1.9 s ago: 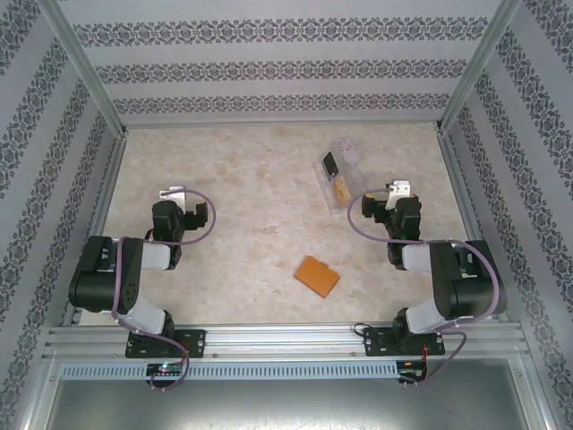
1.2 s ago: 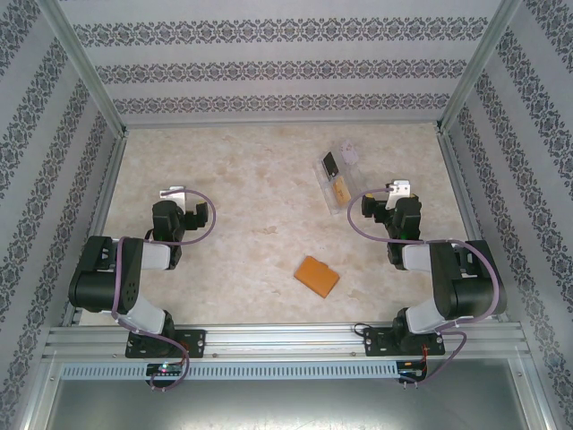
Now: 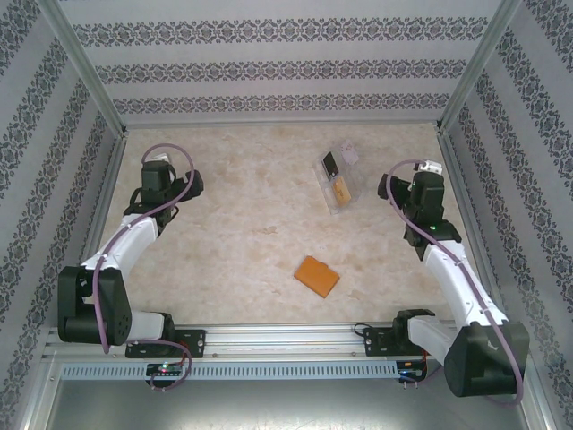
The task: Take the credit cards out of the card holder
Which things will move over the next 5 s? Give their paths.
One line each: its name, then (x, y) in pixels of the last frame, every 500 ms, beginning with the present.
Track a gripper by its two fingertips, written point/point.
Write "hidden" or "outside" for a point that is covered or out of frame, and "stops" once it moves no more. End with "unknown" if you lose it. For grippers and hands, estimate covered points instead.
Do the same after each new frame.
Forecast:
orange card holder: (316, 276) (315, 274) (313, 272) (310, 268) (297, 258) (285, 248) (283, 245) (283, 245) (267, 229) (246, 211) (247, 214)
robot's left gripper: (164, 187)/(194, 178) (166, 194)/(195, 183) (169, 195)/(198, 185) (178, 198)/(206, 188) (208, 213)/(234, 204) (248, 237)/(260, 230) (258, 246)/(268, 240) (263, 248)/(272, 241) (271, 237)/(273, 235) (239, 201)/(242, 201) (237, 206)/(243, 208)
robot's right gripper: (390, 178)/(422, 189) (325, 231)/(352, 231) (311, 265)/(332, 260) (300, 255)/(321, 252) (278, 237)/(298, 238) (291, 238)/(303, 240) (296, 244)/(303, 245) (295, 243)/(302, 244) (295, 237)/(305, 239) (316, 200)/(343, 204) (336, 204)/(366, 210)

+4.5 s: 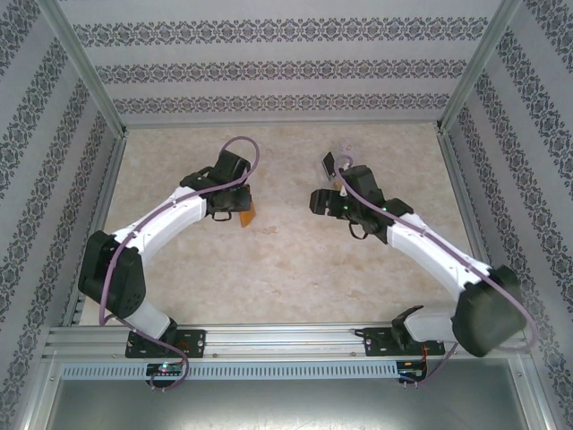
orange card holder: (246, 211) (247, 214) (247, 216) (247, 218) (273, 219) (296, 221) (298, 221) (296, 220) (295, 220) (290, 226) (281, 235)
robot's left gripper: (240, 202)/(243, 202) (237, 205)/(242, 208) (232, 209)/(260, 213) (220, 222)/(245, 214) (243, 209)/(255, 207) (253, 213)/(269, 211) (226, 215)/(251, 208) (233, 226)/(256, 215) (243, 228)/(262, 217) (243, 227)/(261, 218) (249, 241)/(264, 233)
robot's right gripper: (315, 201)/(342, 204) (336, 204)/(366, 210) (335, 206)/(364, 212) (319, 212)/(347, 216) (319, 215)/(343, 219) (301, 211)/(318, 214) (291, 212)/(312, 213) (286, 233)/(304, 234) (299, 216)/(317, 221) (285, 219)/(302, 217) (284, 223)/(300, 221)

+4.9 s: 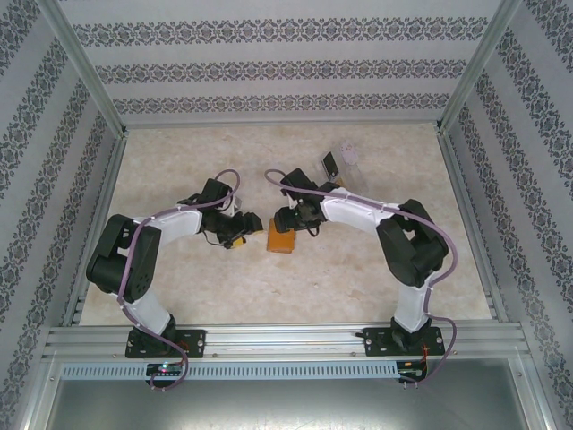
orange card holder: (281, 236) (282, 235) (283, 234) (284, 233) (285, 232) (284, 232) (282, 232) (280, 232) (279, 232) (270, 230) (256, 231)
robot's left gripper: (246, 241)/(262, 232) (260, 241)/(271, 235) (268, 238)/(276, 233) (274, 233)/(275, 232) (275, 232)/(275, 232) (274, 233)/(275, 232) (273, 232)/(273, 232) (263, 237)/(275, 230) (238, 218)/(262, 207) (219, 209)/(245, 195) (217, 213)/(239, 195)
robot's right gripper: (282, 226)/(299, 224) (294, 232)/(302, 233) (295, 236)/(302, 236) (294, 232)/(305, 233) (285, 229)/(298, 230) (287, 230)/(300, 230) (296, 228)/(307, 228) (299, 228)/(308, 229) (299, 228)/(301, 228) (278, 218)/(279, 217) (255, 219)/(256, 219)

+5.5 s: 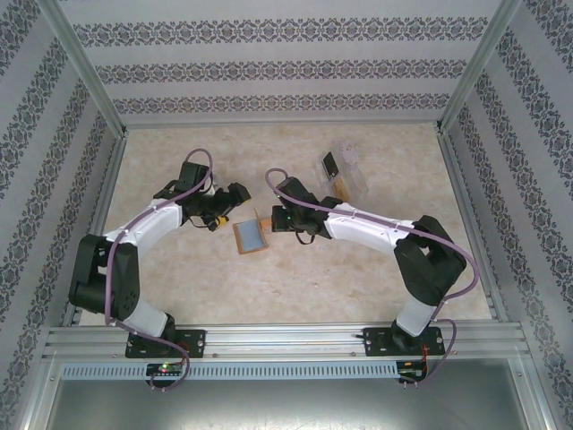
robot's left gripper: (229, 218)/(248, 200) (248, 224)/(260, 214) (270, 223)/(273, 221) (271, 227)/(272, 226) (262, 219)/(267, 216) (241, 225)/(250, 219) (242, 229)/(250, 224) (245, 232)/(251, 228) (253, 228)/(258, 224) (267, 227)/(276, 220) (270, 225)/(276, 221)
robot's right gripper: (277, 219)/(278, 219) (294, 224)/(295, 224) (294, 225)/(297, 226) (280, 221)/(286, 222) (277, 233)/(282, 234) (278, 235)/(283, 236) (278, 235)/(282, 236) (278, 236)/(282, 236) (277, 235)/(281, 235) (282, 231)/(286, 232) (286, 228)/(288, 229)

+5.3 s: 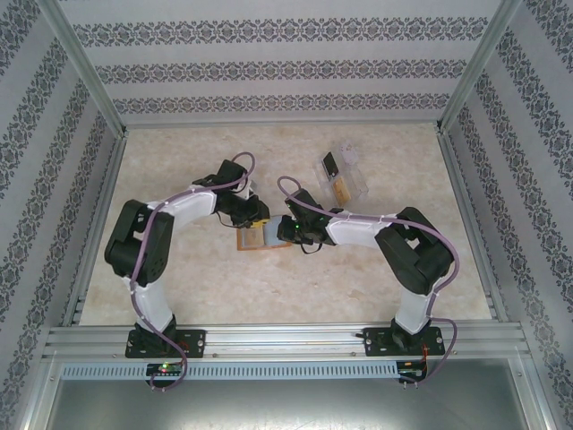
gold credit card with black stripe: (252, 234) (253, 234) (254, 234) (256, 234) hidden hidden (277, 231) (280, 231) stops
robot's left gripper: (265, 222)/(270, 220) (243, 228)/(251, 225) (244, 235)/(253, 231) (248, 233)/(255, 230) (257, 231)/(264, 227) (269, 227)/(276, 222) (272, 222)/(279, 217) (264, 223)/(269, 220) (264, 227)/(269, 223) stops
robot's right gripper: (281, 234)/(283, 234) (275, 232)/(278, 233) (271, 232)/(277, 234) (273, 234)/(279, 235) (274, 234)/(279, 235) (284, 226)/(291, 228) (288, 226)/(293, 227) (282, 225)/(285, 226) (284, 231)/(289, 232) stops

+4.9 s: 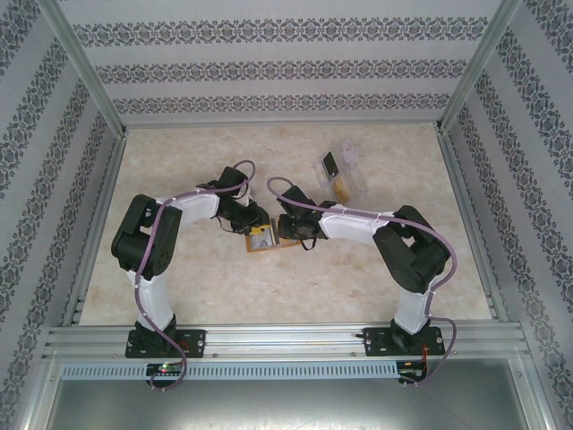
gold credit card with black stripe: (282, 231) (281, 231) (281, 231) (281, 231) (281, 231) (281, 230) (274, 228) (254, 206) (261, 189) (277, 185) (294, 182)
robot's left gripper: (263, 230)/(269, 227) (266, 228)/(271, 225) (265, 226)/(271, 223) (269, 226)/(273, 224) (265, 227)/(270, 225) (269, 227)/(272, 225) (266, 223)/(266, 223) (245, 201)/(246, 201) (250, 185)/(250, 185) (248, 176)/(248, 176) (230, 179)/(245, 165)
robot's right gripper: (284, 230)/(293, 230) (283, 232)/(291, 232) (284, 232)/(290, 232) (284, 232)/(290, 232) (285, 231)/(291, 232) (285, 231)/(291, 232) (286, 231)/(291, 231) (275, 213)/(287, 215) (266, 188)/(277, 193) (262, 177)/(264, 180) (278, 180)/(278, 180)

